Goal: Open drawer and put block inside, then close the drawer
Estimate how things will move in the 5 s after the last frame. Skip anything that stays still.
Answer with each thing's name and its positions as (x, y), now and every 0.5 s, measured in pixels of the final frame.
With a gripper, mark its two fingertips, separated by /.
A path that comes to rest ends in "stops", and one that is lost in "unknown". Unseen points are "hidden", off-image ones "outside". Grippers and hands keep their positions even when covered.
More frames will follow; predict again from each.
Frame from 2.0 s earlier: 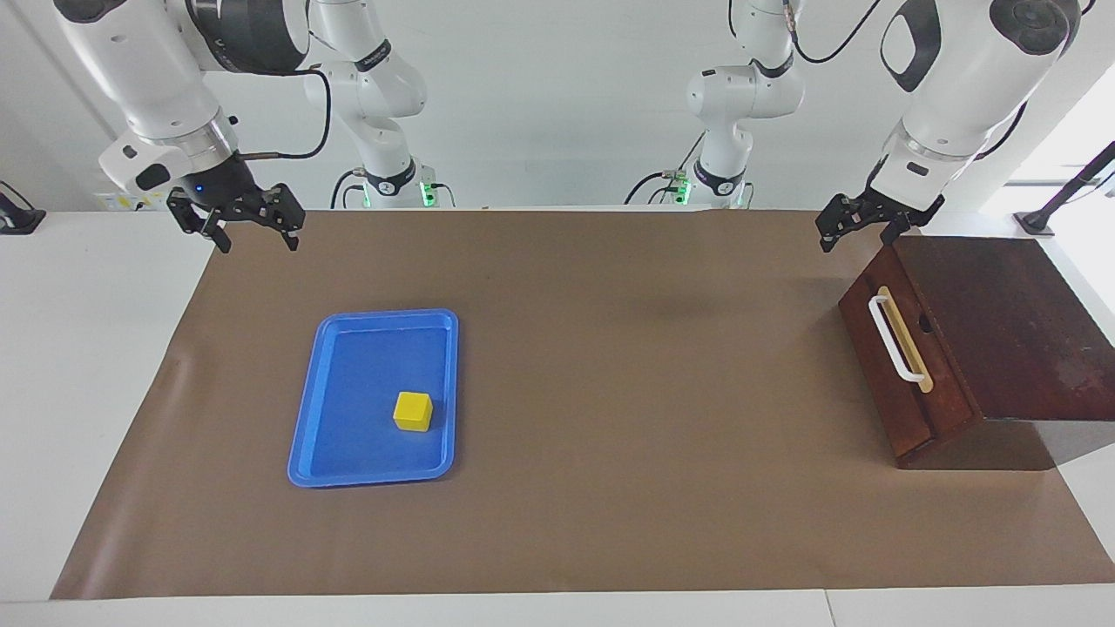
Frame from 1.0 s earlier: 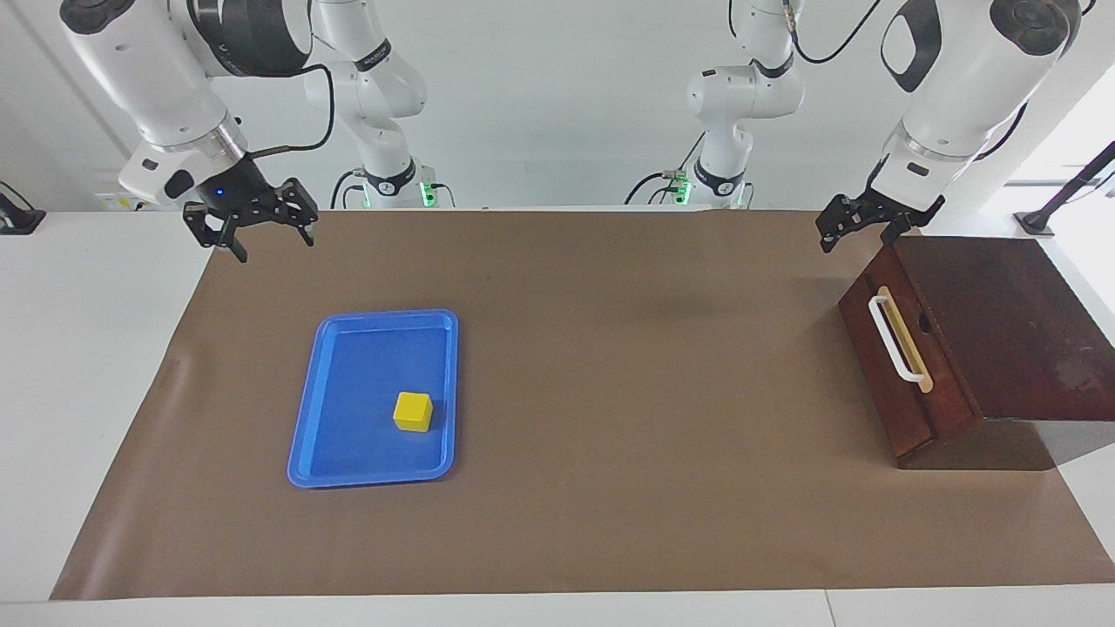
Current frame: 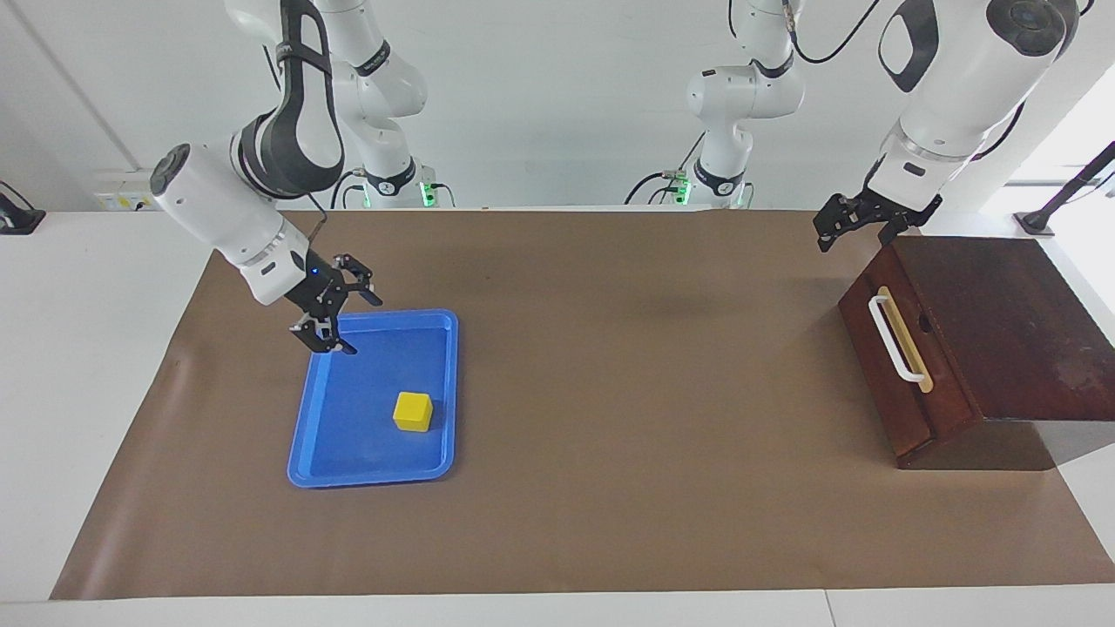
yellow block: (413, 411) (413, 411) (413, 411) (413, 411) (413, 411) (415, 407) (423, 397) (433, 386) (511, 360) (595, 333) (612, 325)
wooden drawer with white handle: (965, 341) (965, 341) (965, 341) (965, 341) (965, 341) (927, 344) (902, 346) (884, 346) stops
robot's left gripper: (826, 246)/(882, 240) (850, 284)/(911, 276) (844, 331)/(903, 326) (841, 339)/(898, 334) (844, 343)/(899, 338) (794, 353)/(848, 347) (763, 353)/(816, 346) (752, 351)/(804, 344) (748, 343)/(801, 333) (749, 331)/(790, 305) (737, 342)/(737, 297)
robot's right gripper: (364, 370)/(381, 326) (380, 405)/(387, 362) (386, 423)/(391, 380) (405, 424)/(406, 382) (405, 427)/(405, 385) (408, 424)/(408, 392) (408, 422)/(409, 398) (419, 406)/(419, 379) (498, 375)/(497, 346) (592, 349)/(590, 321) (606, 341)/(600, 316)

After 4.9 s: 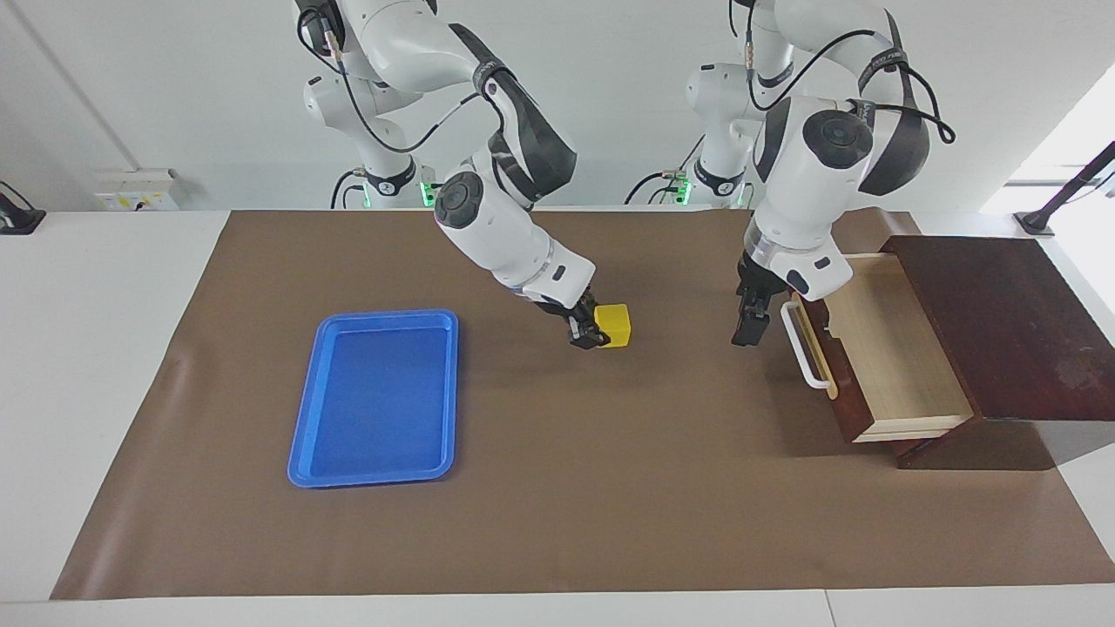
yellow block: (611, 326) (619, 322) (620, 320) (620, 320) (620, 319) (620, 319) (632, 313) (720, 313) (842, 308) (866, 319) (862, 323)
robot's left gripper: (741, 341)/(744, 296) (692, 342)/(684, 297) (655, 341)/(647, 298) (644, 341)/(636, 299) (638, 338)/(632, 307) (638, 337)/(633, 312) (646, 331)/(641, 306) (773, 324)/(765, 297) (879, 318)/(869, 291) (880, 341)/(871, 315) (877, 341)/(868, 316)
robot's right gripper: (604, 342)/(599, 316) (612, 338)/(607, 312) (613, 337)/(608, 311) (613, 337)/(608, 311) (613, 336)/(609, 310) (614, 336)/(609, 310) (613, 338)/(609, 292) (502, 354)/(517, 301) (352, 382)/(387, 331) (283, 358)/(333, 315) (247, 290)/(310, 270)

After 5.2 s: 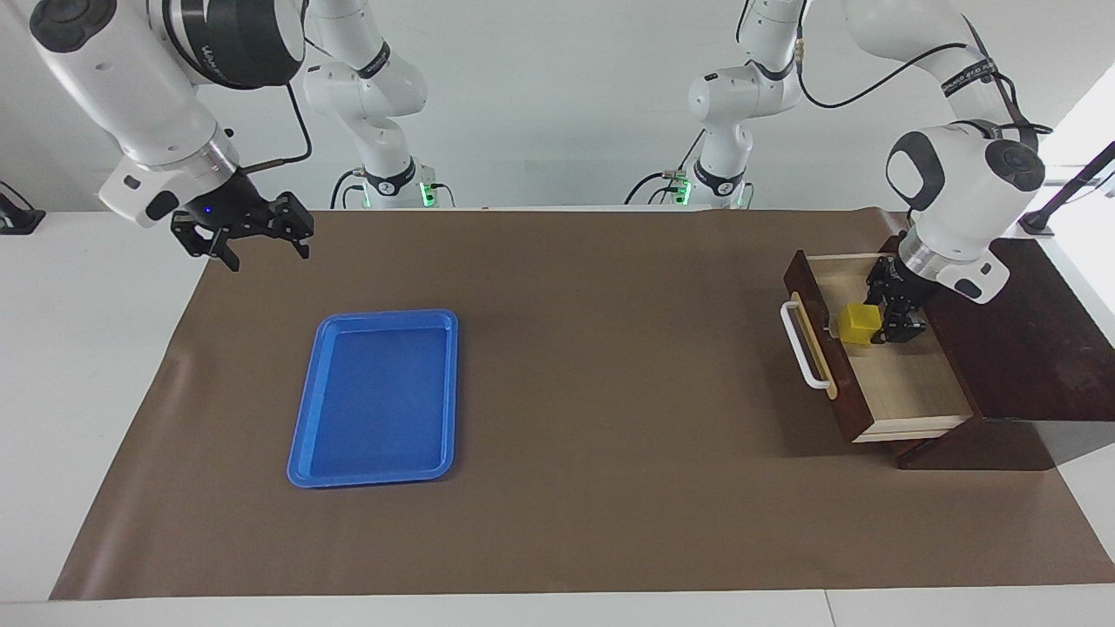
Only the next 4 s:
yellow block: (859, 324) (862, 324) (864, 324) (897, 323) hidden hidden hidden hidden hidden
wooden drawer with white handle: (880, 347) (880, 347) (881, 345) (913, 342) (953, 341) stops
robot's left gripper: (881, 340)/(870, 308) (838, 341)/(822, 296) (820, 354)/(805, 309) (872, 352)/(855, 309) (916, 346)/(895, 303) (921, 324)/(905, 279) (865, 298)/(892, 263) (850, 257)/(898, 241) (845, 248)/(902, 245)

